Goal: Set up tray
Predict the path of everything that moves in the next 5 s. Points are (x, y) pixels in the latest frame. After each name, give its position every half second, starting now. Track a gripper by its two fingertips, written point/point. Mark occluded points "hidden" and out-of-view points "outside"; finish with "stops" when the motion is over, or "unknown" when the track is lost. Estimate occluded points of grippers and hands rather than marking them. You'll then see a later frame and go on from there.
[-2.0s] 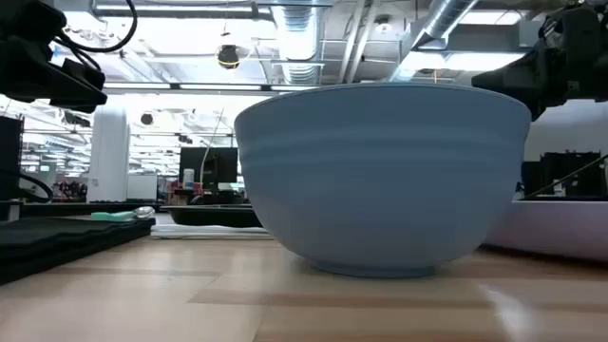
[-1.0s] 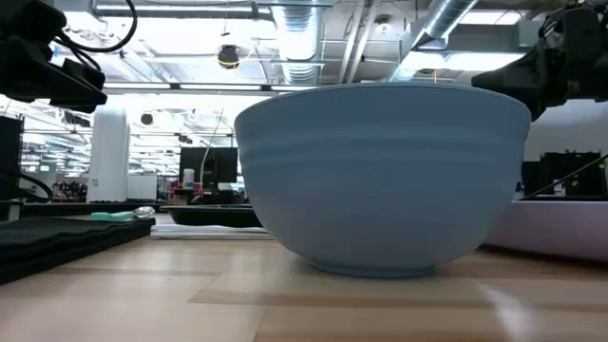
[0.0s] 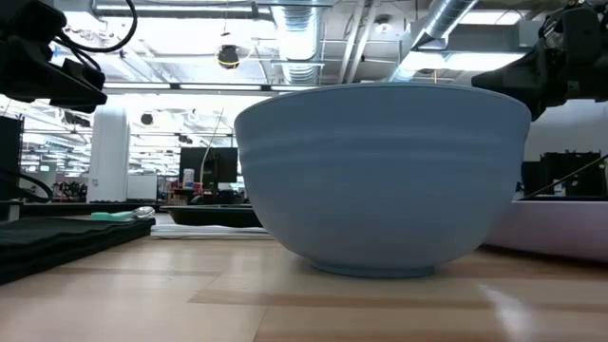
robot's left gripper: (101, 94)/(88, 90) (118, 89)/(109, 86) (120, 80)/(111, 75) (122, 54)/(114, 46) (130, 43)/(123, 35) (131, 40)/(124, 31) (130, 33)/(123, 23) stops
robot's right gripper: (471, 85)/(470, 93) (471, 87)/(469, 94) (471, 71)/(469, 81) (463, 29)/(465, 38) (470, 45)/(476, 49) (492, 96)/(496, 99) (504, 131)/(507, 133) (503, 151)/(505, 154) (499, 157)/(502, 161) (505, 174)/(505, 176) (497, 178)/(498, 179)

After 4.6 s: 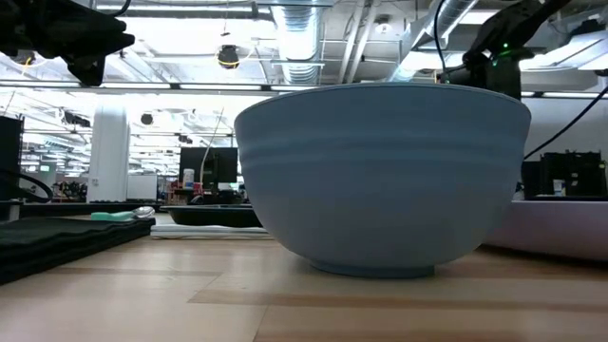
robot's right gripper: (502, 176)/(503, 177) (497, 178)/(498, 179) (496, 178)/(497, 179) (494, 178)/(495, 179) (501, 185)/(502, 186) (503, 192)/(504, 192) (501, 194)/(501, 194) (502, 194)/(502, 194) (493, 171)/(494, 171) (454, 145)/(455, 145) (423, 169)/(423, 169)

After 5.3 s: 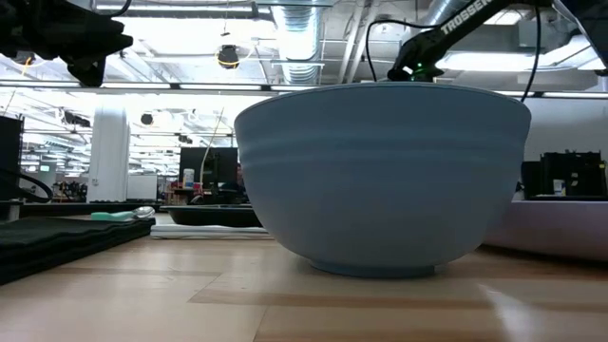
robot's right gripper: (425, 174)/(425, 174) (420, 185)/(420, 185) (419, 185)/(419, 185) (419, 184)/(419, 185) (419, 184)/(419, 185) (424, 184)/(423, 185) (421, 161)/(421, 161) (419, 120)/(419, 124) (489, 144)/(488, 147) (536, 160)/(531, 163) (533, 171)/(529, 173)

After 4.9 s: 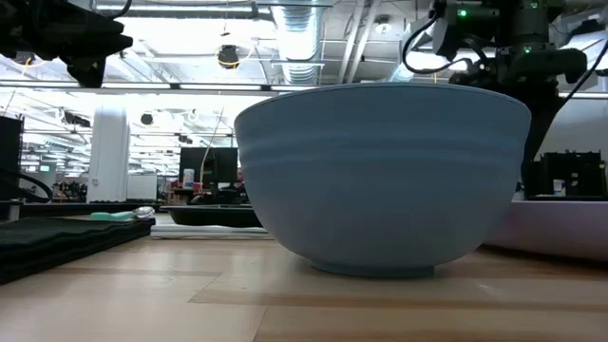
lavender plate: (575, 229) (575, 229) (575, 229) (575, 229) (575, 229) (581, 205) (583, 194) (579, 202) (575, 209) (533, 177) hidden
robot's right gripper: (526, 165)/(522, 168) (546, 187)/(541, 190) (544, 197)/(540, 199) (543, 197)/(538, 200) (553, 211)/(548, 213) (561, 221)/(557, 222) (573, 235)/(571, 236) (569, 225)/(569, 225) (558, 192)/(558, 192) (502, 151)/(502, 151) (442, 127)/(442, 127)

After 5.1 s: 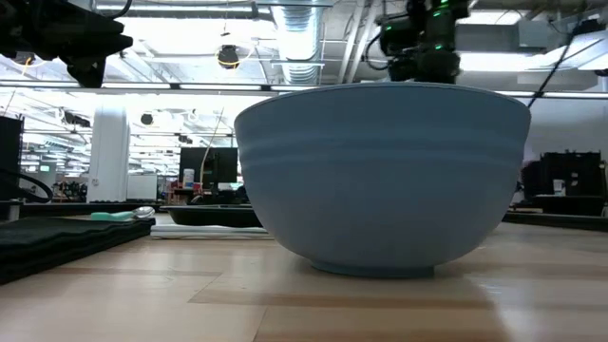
robot's right gripper: (429, 129)/(429, 129) (368, 137)/(368, 137) (347, 152)/(347, 152) (342, 158)/(342, 158) (337, 157)/(336, 157) (336, 157)/(335, 157) (334, 157)/(332, 156) (335, 137)/(334, 137) (345, 122)/(340, 128) (437, 115)/(428, 125) (368, 93)/(364, 106)

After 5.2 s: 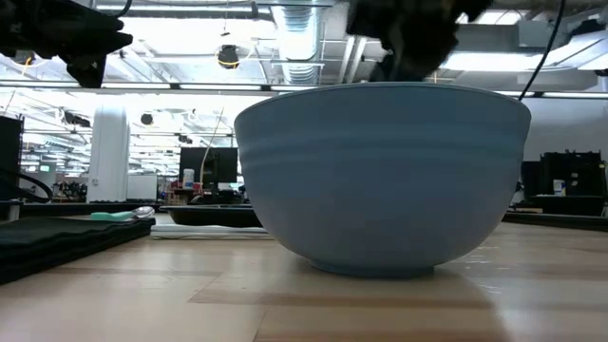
light blue bowl: (382, 174) (382, 174) (382, 170) (375, 177) (382, 176) (418, 175) (393, 150) (369, 124) (363, 143) (357, 162) (363, 178)
robot's right gripper: (391, 106)/(382, 118) (376, 118)/(365, 132) (368, 153)/(358, 163) (367, 169)/(359, 177) (365, 171)/(361, 175) (367, 174)/(366, 175) (371, 157)/(370, 158) (351, 133)/(351, 133) (357, 150)/(357, 151) (352, 155)/(352, 155) (366, 174)/(366, 175)

